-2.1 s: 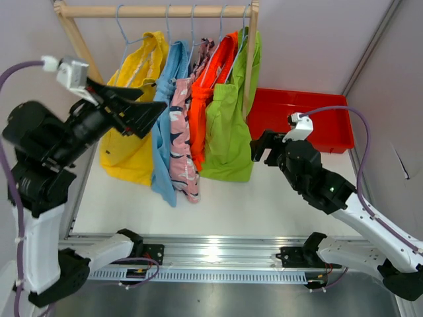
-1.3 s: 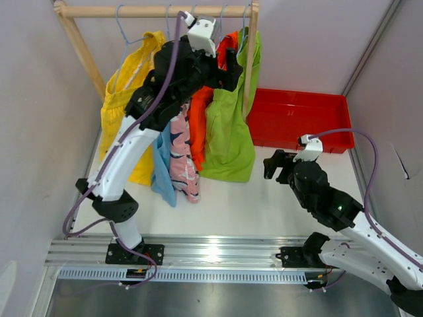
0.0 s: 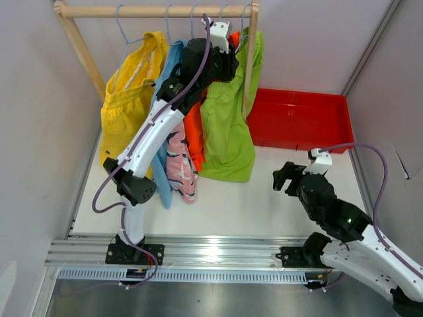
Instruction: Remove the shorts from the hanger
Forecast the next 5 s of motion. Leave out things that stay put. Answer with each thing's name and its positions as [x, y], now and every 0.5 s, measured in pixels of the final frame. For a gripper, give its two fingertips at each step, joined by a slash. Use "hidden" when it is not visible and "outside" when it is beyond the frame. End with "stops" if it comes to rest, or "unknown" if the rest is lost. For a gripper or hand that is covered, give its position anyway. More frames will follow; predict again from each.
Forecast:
lime green shorts: [231, 116] [230, 114] [219, 108] [199, 115] [178, 151] [184, 168] [181, 172] [180, 173] [192, 169] [218, 157] [227, 171]
light blue wire hanger: [237, 54] [233, 53] [207, 50] [184, 60] [148, 107] [160, 121] [158, 128] [156, 131] [162, 130] [169, 109] [165, 78]
robot's left gripper: [229, 61]/[237, 63] [233, 63]/[233, 63] [205, 48]/[205, 48] [187, 72]/[187, 72] [149, 126]/[149, 126] [164, 139]/[164, 139] [160, 143]/[160, 143] [159, 152]/[159, 152] [162, 149]/[162, 149] [165, 140]/[165, 140] [154, 129]/[154, 129]
robot's right gripper: [274, 172]/[296, 175] [275, 173]/[296, 175] [273, 171]/[295, 173] [271, 162]/[293, 161] [255, 137]/[278, 126] [235, 128]/[256, 114] [238, 128]/[261, 113] [244, 124]/[268, 111] [249, 114]/[249, 114] [308, 94]/[308, 94] [288, 114]/[288, 114]

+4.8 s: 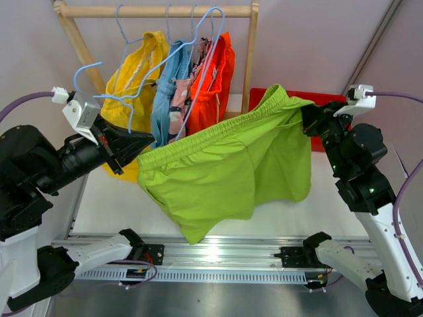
lime green shorts: [228, 162] [223, 193] [309, 72] [315, 105] [316, 118] stops
light blue wire hanger: [162, 79] [172, 74] [195, 112] [206, 102] [213, 74] [227, 62] [236, 56] [237, 54] [234, 55] [231, 55] [229, 56]
robot's left gripper: [155, 135]/[155, 135] [175, 102]/[175, 102] [190, 136]/[190, 136] [205, 124]/[205, 124] [214, 80]/[214, 80] [236, 73]/[236, 73] [248, 62]/[248, 62] [248, 59]/[252, 60] [228, 56]/[247, 60] [192, 39]/[214, 46] [206, 64]/[223, 67]
robot's right gripper: [306, 103]/[306, 103] [242, 137]/[242, 137] outside [315, 64]/[315, 64] [284, 94]/[304, 102] [281, 134]/[300, 143] [280, 145]/[298, 153] [274, 150]/[293, 157] [267, 153]/[286, 159] [266, 155]/[286, 162] [269, 156]/[290, 163]

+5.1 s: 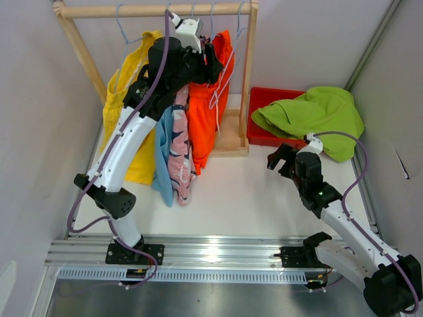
orange shorts: [209, 100] [207, 100] [209, 100] [208, 100] [202, 102] [185, 116] [166, 167] [183, 176] [192, 181] [216, 172] [235, 168]
light blue wire hanger: [229, 57] [232, 56] [235, 56] [235, 56] [238, 56] [236, 56] [238, 56] stops
light blue wire hanger: [210, 55] [209, 55] [210, 55] [210, 54] [201, 54] [175, 78] [163, 130] [162, 151] [172, 166] [187, 162] [182, 143]
robot's left gripper: [205, 63]/[222, 66] [201, 68]/[218, 71] [194, 62]/[214, 65] [207, 68]/[217, 70] [204, 63]/[204, 63] [167, 101]/[167, 101] [159, 146]/[159, 146] [151, 172]/[151, 172] [166, 189]/[166, 189] [171, 195]/[171, 195] [174, 192]/[174, 192]
robot's right gripper: [269, 156]/[290, 163] [269, 158]/[290, 165] [269, 160]/[289, 166] [269, 162]/[289, 169] [269, 162]/[289, 168] [266, 138]/[288, 139] [234, 136]/[253, 123] [217, 144]/[237, 130] [242, 129]/[243, 129] [298, 103]/[298, 103] [320, 100]/[320, 100]

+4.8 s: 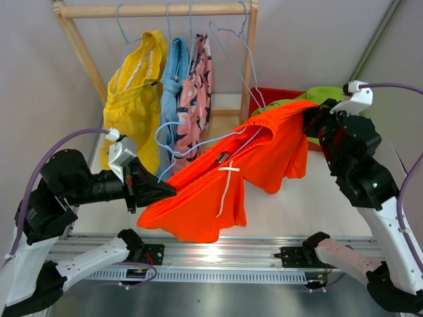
orange shorts: [228, 172] [244, 164] [265, 175] [326, 139] [297, 76] [308, 92] [300, 112] [298, 120] [299, 128] [297, 131] [295, 140]
pink patterned shorts: [192, 119] [192, 119] [192, 119] [192, 119] [192, 119] [192, 119] [191, 118] [197, 111] [200, 104] stops
light blue wire hanger: [197, 158] [162, 123] [170, 101] [185, 121] [219, 106] [226, 81] [218, 61] [215, 53] [215, 51] [212, 50] [208, 50]
robot's left gripper: [175, 192]/[175, 192] [175, 189]/[175, 189] [181, 147]/[181, 147] [199, 162]/[199, 162] [228, 140]/[228, 140] [236, 103]/[236, 103] [229, 71]/[229, 71] [232, 65]/[233, 65] [231, 66]/[231, 66] [229, 69]/[235, 57] [221, 81]/[232, 74]
robot's right gripper: [309, 106]/[310, 106] [323, 98]/[323, 98] [291, 128]/[292, 128] [334, 77]/[335, 77] outside [365, 5]/[365, 5] [330, 88]/[331, 88] [336, 104]/[336, 104] [333, 127]/[333, 127] [332, 136]/[332, 136] [325, 129]/[345, 142]

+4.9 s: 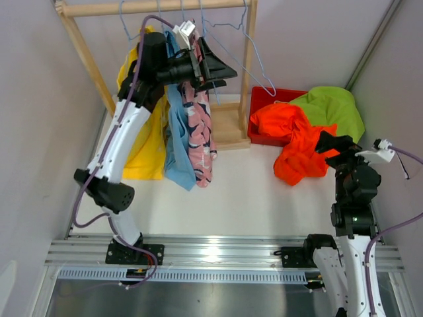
pink patterned shorts: [199, 106] [199, 106] [199, 106] [199, 106] [196, 106] [192, 108] [177, 115] [166, 151] [169, 180] [182, 184] [187, 180]
light blue wire hanger: [187, 50] [187, 50] [187, 50] [187, 50] [185, 50] [180, 50] [161, 59] [157, 110] [163, 153] [166, 162] [171, 163]
robot's left gripper: [225, 83]/[235, 74] [184, 72]/[204, 71] [176, 72]/[199, 69] [176, 53]/[193, 49] [182, 54]/[195, 52] [184, 51]/[184, 51] [168, 46]/[168, 46] [160, 129]/[160, 129] [158, 171]/[158, 171] [162, 178]/[162, 178] [163, 180]/[163, 180]
robot's right gripper: [324, 131]/[344, 144] [320, 124]/[341, 137] [319, 133]/[340, 145] [316, 140]/[337, 151] [316, 141]/[338, 151] [315, 142]/[337, 152] [314, 137]/[335, 146] [303, 125]/[324, 122] [243, 151]/[260, 137] [240, 137]/[267, 126] [236, 126]/[236, 126]

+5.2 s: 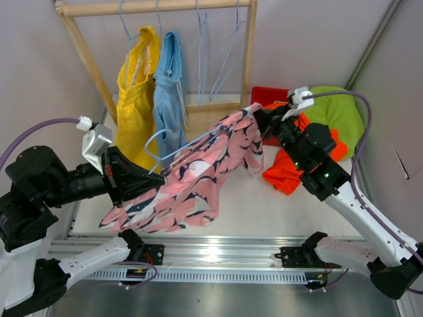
pink patterned shorts: [186, 175] [207, 171] [197, 201] [303, 111] [333, 125] [333, 121] stops
light blue wire hanger: [233, 52] [234, 52] [234, 52] [234, 52] [235, 52] [233, 52] [235, 50] [242, 49] [233, 48] [229, 46] [233, 48]
light blue wire hanger: [202, 53] [198, 53] [198, 53] [200, 53] [202, 53] [214, 53] [223, 51] [228, 48] [222, 49] stops
light blue wire hanger: [175, 162] [184, 130] [181, 113] [168, 112] [200, 71] [199, 53] [201, 44] [201, 42] [195, 47] [194, 50] [195, 51]
robot's left gripper: [165, 179]/[165, 179] [172, 170]/[172, 170] [182, 136]/[182, 136] [167, 139]/[167, 139] [206, 89]/[206, 89] [216, 61]/[216, 61] [227, 41]/[227, 41] [232, 34]/[232, 34] [225, 36]/[229, 35] [210, 38]/[224, 32] [142, 53]/[170, 52]
robot's right gripper: [256, 108]/[256, 108] [280, 98]/[280, 98] [230, 141]/[230, 141] [365, 25]/[365, 25] [329, 72]/[347, 81] [304, 117]/[320, 126] [297, 128]/[312, 137] [278, 143]/[293, 150] [268, 147]/[283, 152] [264, 147]/[282, 153] [268, 148]/[286, 154]

